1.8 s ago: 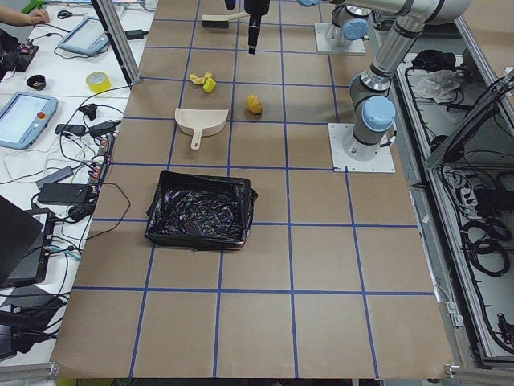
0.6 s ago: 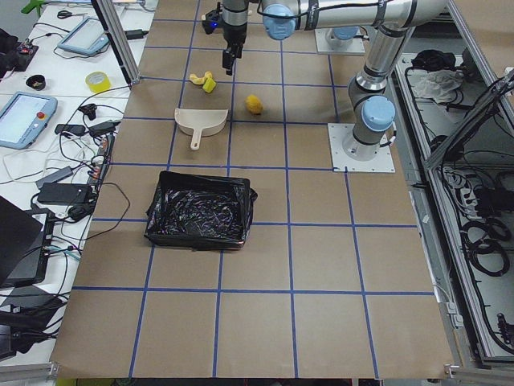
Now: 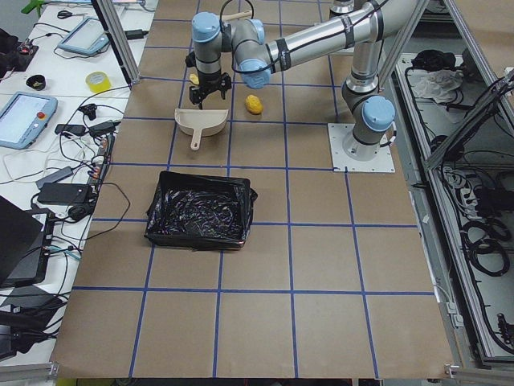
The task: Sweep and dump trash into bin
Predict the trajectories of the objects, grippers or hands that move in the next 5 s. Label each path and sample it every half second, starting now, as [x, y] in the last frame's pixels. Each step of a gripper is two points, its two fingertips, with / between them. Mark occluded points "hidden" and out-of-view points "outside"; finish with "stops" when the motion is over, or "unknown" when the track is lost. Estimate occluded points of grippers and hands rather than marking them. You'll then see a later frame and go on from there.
beige hand brush with black bristles: [220, 20] [220, 20] [220, 20] [220, 20] [220, 20] [220, 20] [219, 20] [218, 19] [216, 26] [212, 41] [208, 57]
robot's left gripper: [203, 108]/[223, 98] [188, 123]/[210, 124] [186, 132]/[207, 135] [188, 138]/[209, 139] [193, 136]/[213, 135] [194, 137]/[214, 136] [196, 137]/[213, 136] [203, 137]/[206, 137] stops
robot's right gripper: [238, 2]/outside [242, 17]/[243, 7] [243, 21]/[243, 12] [242, 23]/[242, 14] [243, 25]/[243, 17] [243, 24]/[243, 18] [245, 23]/[245, 21] [244, 19]/[244, 17] [240, 28]/[239, 25] [237, 47]/[236, 44] [233, 63]/[233, 60]

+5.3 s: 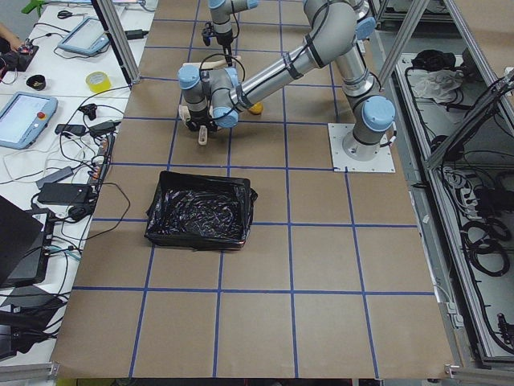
beige dustpan: [204, 119] [204, 119] [204, 119] [204, 119] [209, 129] [216, 137] [227, 135] [239, 134] [245, 132] stops
beige hand brush with black bristles: [206, 67] [207, 76] [208, 86] [210, 95] [213, 82] [218, 71] [232, 77] [245, 83] [254, 91] [255, 100] [248, 96]
yellow sponge piece: hidden hidden hidden hidden hidden [222, 133] [235, 132] [248, 132] [255, 131] stops
orange-yellow potato: [254, 105] [254, 105] [254, 105] [254, 105] [254, 105] [254, 105] hidden hidden hidden [255, 110] [253, 117]
robot's left gripper: [206, 135]/[208, 135] [206, 135]/[208, 135] [205, 135]/[208, 135] [205, 135]/[207, 135] [205, 138]/[207, 139] [212, 155]/[214, 155] [233, 152]/[235, 152] [244, 151]/[246, 151] stops
robot's right gripper: [231, 69]/[231, 65] [231, 86]/[231, 82] [234, 102]/[235, 99] [236, 104]/[238, 101] [235, 85]/[236, 81] [245, 73]/[246, 69] [263, 79]/[264, 76] [275, 88]/[276, 85] [279, 96]/[280, 93] [276, 107]/[277, 104] [274, 117]/[275, 114]

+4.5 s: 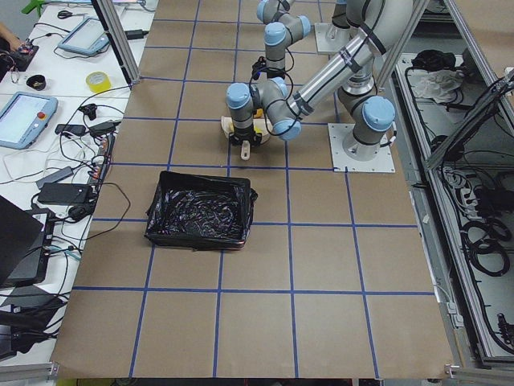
beige dustpan: [246, 132] [245, 133] [243, 135] [241, 138] [233, 147] [225, 157] [219, 168] [223, 187] [227, 206] [224, 213] [214, 195]
beige hand brush with black bristles: [255, 101] [249, 97] [242, 92] [234, 84] [225, 60] [216, 36] [208, 14] [211, 15] [213, 15] stops
yellow croissant piece: [236, 127] [234, 129] [232, 130] [229, 133] [220, 145] [212, 157] [205, 171] [209, 189] [211, 206] [210, 221] [209, 229]
yellow sponge piece: [255, 130] [254, 132] [253, 134] [250, 138] [240, 147] [231, 155] [223, 166] hidden hidden hidden hidden
orange-yellow potato: [255, 110] [253, 117] [251, 123] [248, 130] [238, 137] [227, 144] [219, 153] hidden hidden hidden [228, 199]
robot's left gripper: [247, 149]/[249, 149] [247, 149]/[249, 150] [244, 150]/[247, 150] [241, 153]/[244, 153] [235, 149]/[237, 149] [226, 151]/[228, 151] [239, 187]/[241, 185] [255, 218]/[257, 216] [247, 223]/[250, 222] [235, 227]/[238, 226] [214, 203]/[217, 203]
robot's right gripper: [277, 107]/[278, 103] [274, 117]/[275, 114] [273, 115]/[274, 112] [261, 87]/[263, 83] [243, 32]/[244, 29] [233, 17]/[233, 14] [232, 18]/[232, 15] [234, 16]/[234, 13] [236, 16]/[236, 13] stops

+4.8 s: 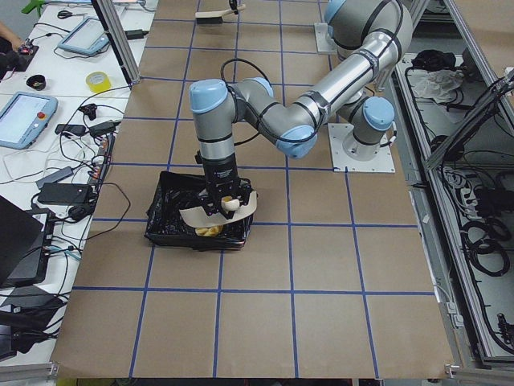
beige dustpan: [220, 212] [207, 176] [194, 139] [185, 111] [190, 113] [195, 116] [200, 118] stops
robot's left gripper: [228, 221]/[231, 220] [195, 180]/[199, 180] [182, 138]/[185, 138] [188, 126]/[190, 126] [194, 129]/[196, 129] [198, 132]/[200, 132] [192, 130]/[202, 130] [185, 121]/[206, 120] [197, 95]/[218, 88] [216, 75]/[231, 61] [231, 63]/[239, 47]
robot's right gripper: [237, 18]/[237, 15] [239, 19]/[239, 17] [239, 21]/[239, 15] [239, 21]/[239, 15] [235, 15]/[236, 8] outside outside outside outside outside outside

